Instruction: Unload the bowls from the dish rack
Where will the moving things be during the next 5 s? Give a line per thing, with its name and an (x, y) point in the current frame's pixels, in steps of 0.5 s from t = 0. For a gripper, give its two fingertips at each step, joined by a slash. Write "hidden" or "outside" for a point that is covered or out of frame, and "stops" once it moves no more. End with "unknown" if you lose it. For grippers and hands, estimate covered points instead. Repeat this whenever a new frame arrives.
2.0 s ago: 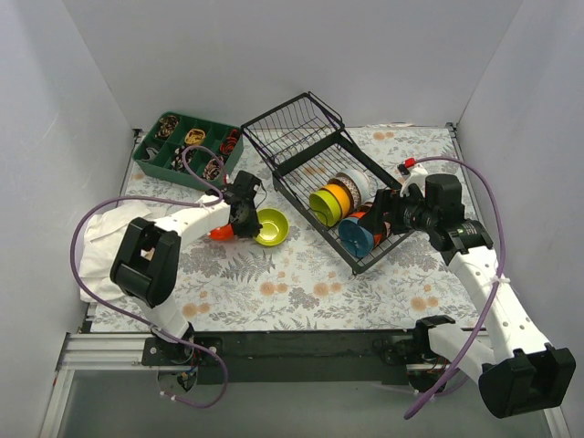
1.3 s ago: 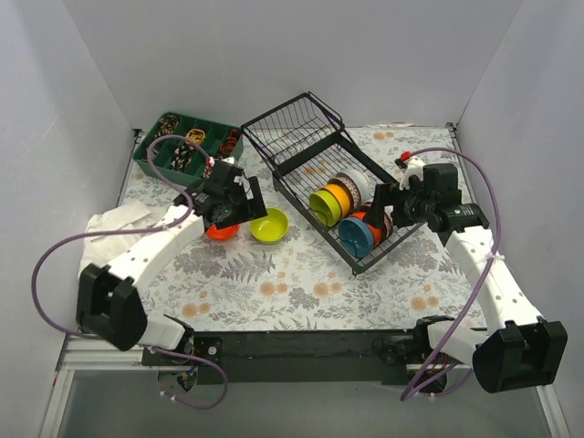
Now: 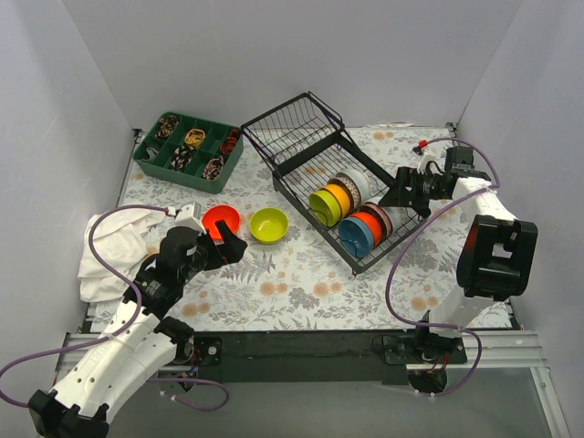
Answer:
white bowl: (385, 212) (385, 212) (385, 212) (386, 212) (392, 209) (396, 200) (396, 190) (374, 190) (348, 205) (337, 210) (298, 225)
robot's left gripper: (217, 249)/(245, 242) (218, 248)/(246, 242) (219, 248)/(248, 242) (220, 248)/(249, 243) (221, 248)/(249, 243) (221, 248)/(249, 242) (239, 240)/(265, 235) (284, 209)/(307, 205) (321, 206)/(340, 203) (332, 212)/(334, 211) (278, 233)/(281, 232)
robot's right gripper: (379, 203)/(396, 204) (377, 206)/(392, 206) (375, 206)/(391, 205) (375, 204)/(392, 203) (382, 200)/(402, 199) (388, 190)/(409, 191) (389, 173)/(410, 176) (374, 172)/(389, 178) (353, 186)/(361, 192) (348, 190)/(355, 196) (349, 200)/(361, 203)

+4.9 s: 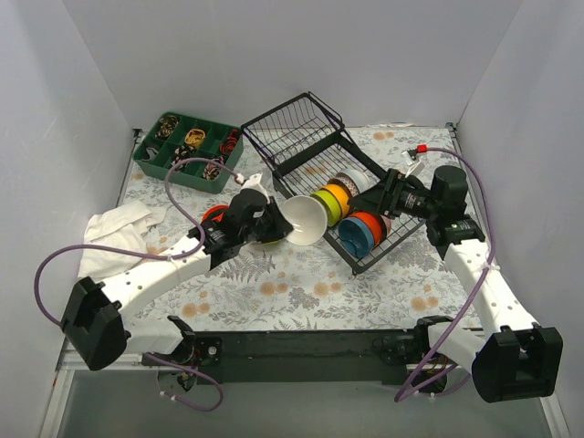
white bowl: (303, 220) (263, 261) (250, 267) stops
white bowl: (353, 187) (353, 187) (353, 187) (353, 187) (353, 187) (353, 187) (353, 187) (353, 187) (354, 186) (364, 179) (369, 175)
robot's left gripper: (290, 228)/(293, 227) (237, 278)/(240, 277) (230, 281)/(234, 279) (215, 281)/(245, 267) (199, 256)/(225, 239) (189, 255)/(211, 240) (193, 254)/(216, 240) (195, 254)/(218, 239) (195, 253)/(218, 239) (196, 254)/(219, 240) (201, 252)/(225, 240)
robot's right gripper: (348, 200)/(359, 202) (357, 206)/(377, 207) (361, 208)/(382, 208) (362, 190)/(385, 189) (361, 175)/(384, 171) (353, 179)/(373, 177) (352, 181)/(369, 179) (352, 182)/(365, 178) (353, 180)/(368, 176) (359, 170)/(378, 166) (363, 167)/(383, 166)

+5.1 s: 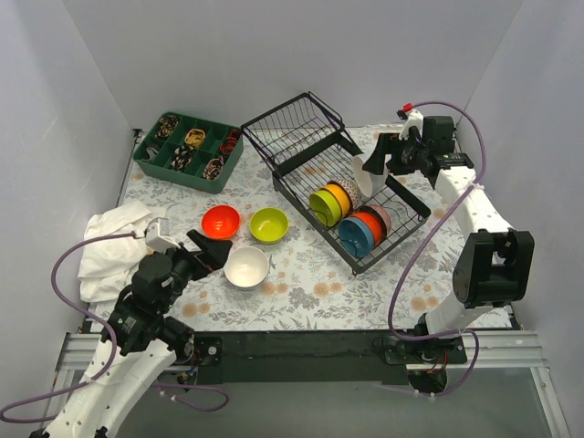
white bowl: (370, 174) (359, 184) (346, 194) (336, 202) (332, 212) (288, 223) (254, 256) (250, 260) stops
robot's left gripper: (206, 251)/(230, 240) (238, 235)/(262, 228) (278, 215)/(299, 208) (306, 211)/(322, 206) (323, 216)/(325, 215) (269, 229)/(272, 229) (232, 262)/(235, 262) (229, 268)/(232, 267) (221, 274)/(241, 267) (215, 263)/(242, 249) (204, 250)/(229, 238)
robot's right gripper: (364, 166)/(384, 165) (363, 167)/(381, 171) (354, 180)/(365, 185) (346, 187)/(354, 192) (345, 198)/(352, 203) (349, 209)/(366, 211) (355, 214)/(376, 214) (355, 214)/(377, 213) (356, 214)/(377, 213) (364, 214)/(389, 210) (370, 216)/(392, 215)

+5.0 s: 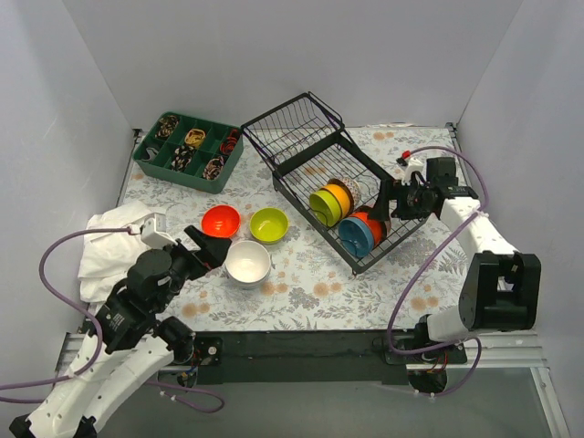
pink bowl with floral interior: (375, 221) (375, 221) (375, 222) (380, 216) (385, 211) (370, 206) (341, 213) (325, 222) (321, 226) (309, 238) (307, 256)
robot's left gripper: (204, 250)/(229, 238) (207, 253)/(232, 244) (211, 252)/(237, 243) (214, 252)/(240, 243) (219, 252)/(246, 245) (244, 237)/(270, 232) (277, 217)/(300, 212) (299, 220)/(316, 218) (307, 223)/(309, 223) (284, 242)/(286, 242) (289, 255)/(292, 255)
robot's right gripper: (369, 216)/(391, 214) (370, 213)/(386, 215) (370, 212)/(382, 213) (369, 213)/(385, 211) (377, 203)/(396, 201) (375, 184)/(392, 185) (347, 200)/(356, 203) (332, 207)/(337, 210) (330, 208)/(335, 213) (339, 209)/(358, 209) (351, 216)/(373, 215)

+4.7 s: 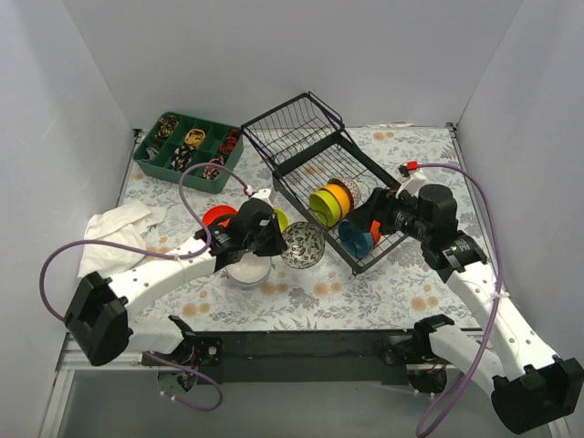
pink bowl with floral interior: (302, 245) (310, 263) stops
brown lattice-patterned bowl: (344, 194) (344, 194) (344, 194) (344, 194) (344, 194) (344, 194) (344, 194) (349, 192) (356, 191) stops
robot's left gripper: (284, 246)/(286, 246) (291, 264)/(293, 264) (284, 264)/(298, 266) (271, 242)/(302, 242) (227, 239)/(260, 231) (220, 252)/(253, 241) (220, 257)/(252, 245) (223, 254)/(255, 243) (236, 244)/(267, 235) (250, 234)/(280, 226) (270, 219)/(298, 212)
robot's right gripper: (347, 214)/(368, 213) (352, 217)/(375, 216) (351, 220)/(374, 218) (354, 201)/(380, 199) (351, 184)/(372, 185) (342, 188)/(359, 189) (342, 187)/(356, 186) (343, 187)/(360, 184) (351, 176)/(370, 174) (360, 177)/(380, 177) (356, 181)/(373, 183)

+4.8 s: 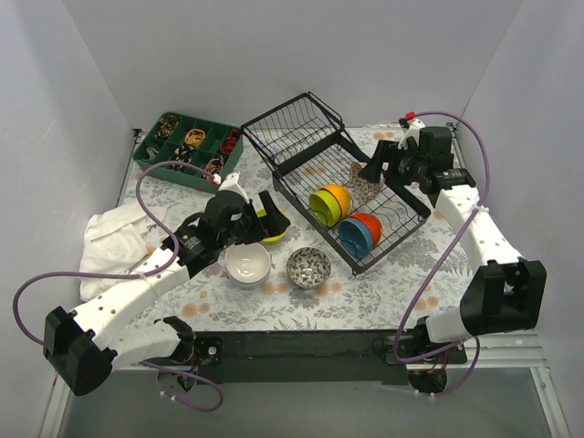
brown lattice-patterned bowl: (365, 183) (351, 197) (337, 211) (323, 224) (312, 241) (308, 259) (311, 263) stops
robot's left gripper: (260, 229)/(289, 221) (285, 216)/(311, 210) (306, 220)/(323, 215) (312, 225)/(313, 224) (283, 241)/(285, 241) (289, 256)/(292, 256) (291, 258)/(295, 260) (291, 262)/(296, 263) (281, 249)/(306, 255) (260, 231)/(293, 232) (249, 241)/(282, 240)
robot's right gripper: (360, 173)/(381, 174) (348, 191)/(361, 195) (337, 199)/(347, 203) (335, 210)/(343, 215) (344, 212)/(361, 211) (357, 220)/(380, 218) (359, 222)/(382, 219) (359, 223)/(382, 220) (362, 226)/(387, 220) (365, 221)/(384, 220) (362, 220)/(379, 221)

